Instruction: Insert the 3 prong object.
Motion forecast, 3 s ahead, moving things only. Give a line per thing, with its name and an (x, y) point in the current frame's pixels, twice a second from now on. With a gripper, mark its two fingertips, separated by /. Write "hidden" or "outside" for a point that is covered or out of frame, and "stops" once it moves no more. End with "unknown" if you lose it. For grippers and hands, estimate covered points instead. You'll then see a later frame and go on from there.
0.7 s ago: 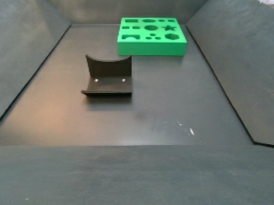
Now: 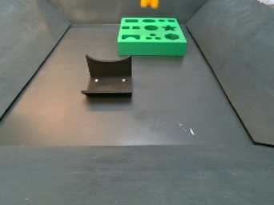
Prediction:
orange three-prong object: (151, 0) (150, 8) (152, 13) (155, 17) (155, 23) (154, 29) (155, 31)
robot gripper: outside (139, 4)/(157, 1) (141, 11)/(159, 7) (144, 17)/(162, 14) (144, 24)/(162, 20) (144, 30)/(161, 26) (144, 33)/(161, 28)

